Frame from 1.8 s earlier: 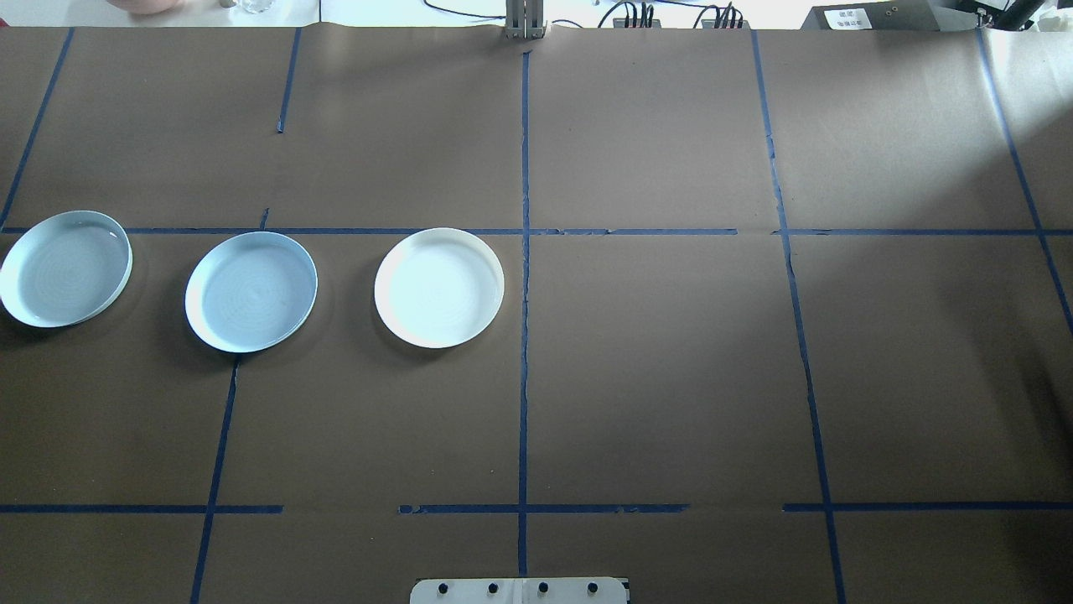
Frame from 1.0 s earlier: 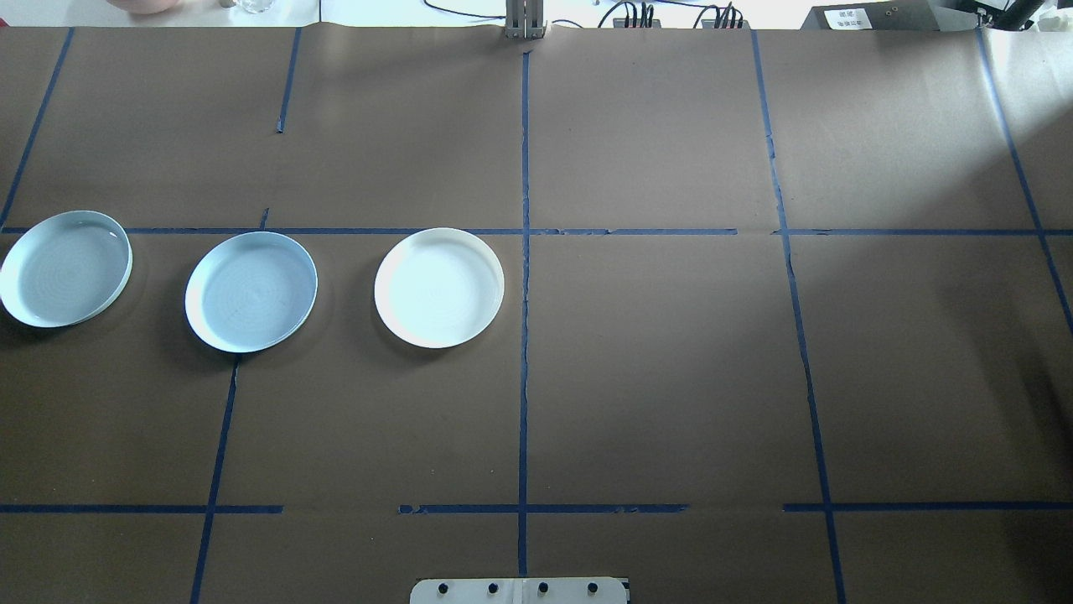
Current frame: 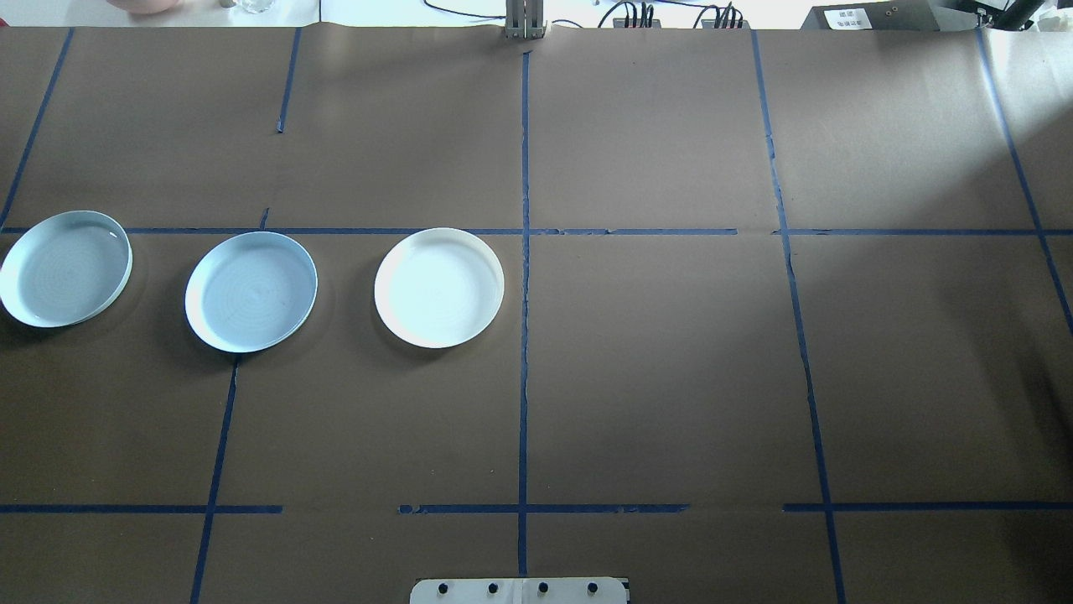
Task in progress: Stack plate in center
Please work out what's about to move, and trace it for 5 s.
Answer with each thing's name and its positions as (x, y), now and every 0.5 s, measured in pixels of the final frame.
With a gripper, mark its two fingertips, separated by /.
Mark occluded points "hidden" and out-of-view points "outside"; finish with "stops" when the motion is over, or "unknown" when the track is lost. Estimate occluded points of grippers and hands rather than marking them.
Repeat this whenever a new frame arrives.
light blue plate: (65, 268) (65, 268) (65, 268) (65, 268) (63, 268) (56, 271) (44, 278) (25, 262) (37, 234) (105, 220) (188, 222)
black robot gripper: outside (32, 267)/(8, 280) (30, 267)/(7, 281) (22, 269)/(4, 283) (16, 273)/(7, 281) (9, 275)/(3, 282) outside outside outside (77, 228)/(70, 233) (134, 237)/(127, 242)

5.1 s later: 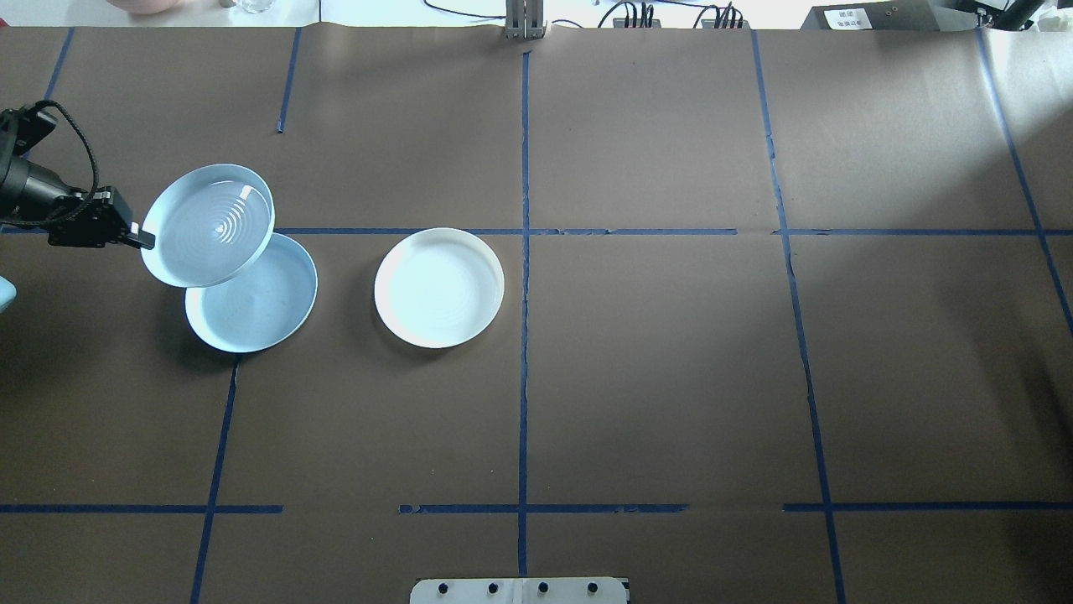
light blue plate: (208, 225) (248, 248) (247, 278) (250, 286) (246, 288) (243, 288) (244, 286) (245, 286) stops
black robot gripper: (154, 240)/(148, 245) (194, 264)/(187, 269) (193, 291)/(187, 296) (194, 299)/(189, 304) (191, 301)/(185, 306) (188, 302)/(183, 307) (190, 300)/(183, 305) (191, 298)/(184, 303) (193, 296)/(184, 302) (193, 291)/(178, 302) (220, 265)/(198, 280)

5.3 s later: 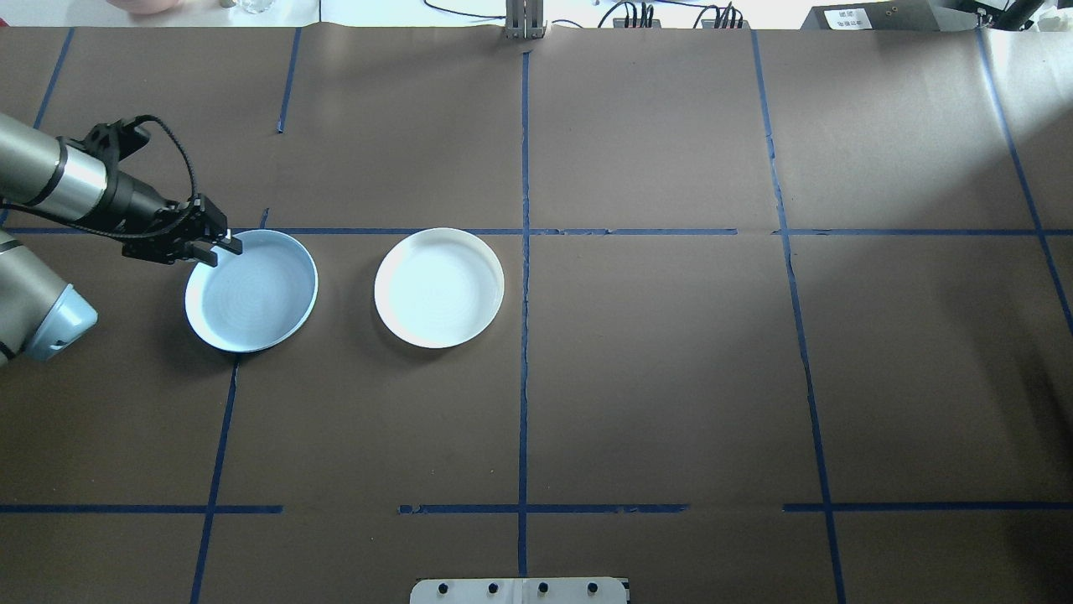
white plate: (439, 287) (439, 287) (439, 287) (439, 287) (441, 286) (443, 282) (387, 255) (300, 236) (246, 263) (238, 266) (236, 268)
black robot gripper: (241, 247)/(216, 262) (319, 246)/(287, 264) (382, 269)/(345, 287) (398, 291)/(367, 307) (396, 295)/(376, 307) (390, 294)/(384, 299) (329, 268)/(323, 273) (239, 247)/(233, 252) (187, 271)/(180, 276) (179, 273)/(172, 278) (177, 275)/(170, 280)

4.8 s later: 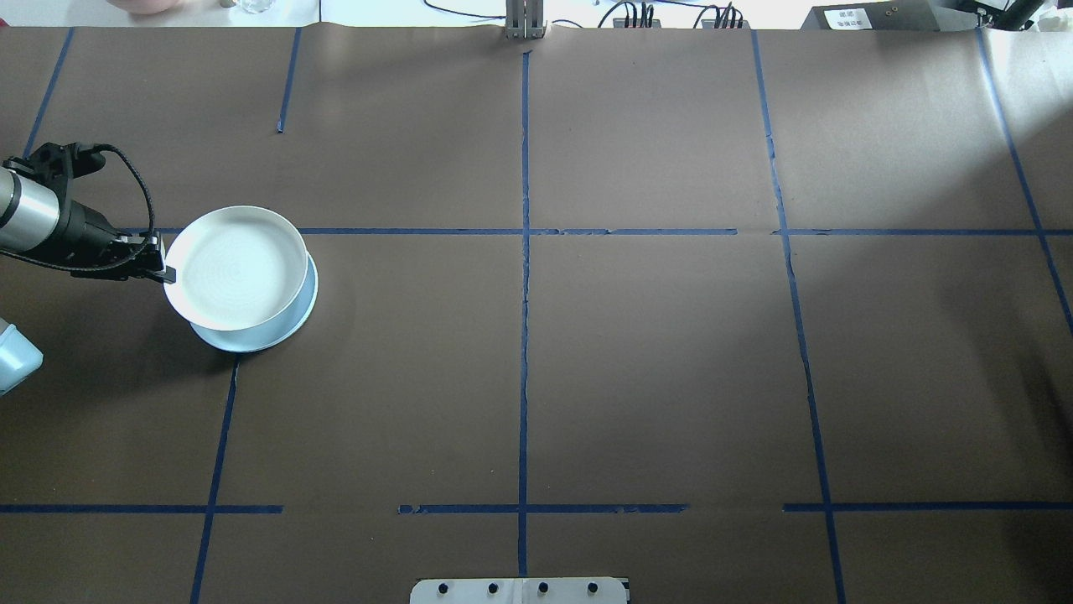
white plate: (236, 268) (237, 268) (238, 268) (238, 268) (242, 276) (249, 289) stops
black robot gripper: (176, 275)/(169, 280) (178, 275)/(171, 280) (179, 275)/(173, 280) (179, 275)/(173, 280) (182, 275)/(170, 283) (187, 275)/(166, 286) (185, 273)/(151, 286) (62, 249)/(24, 261) outside outside outside

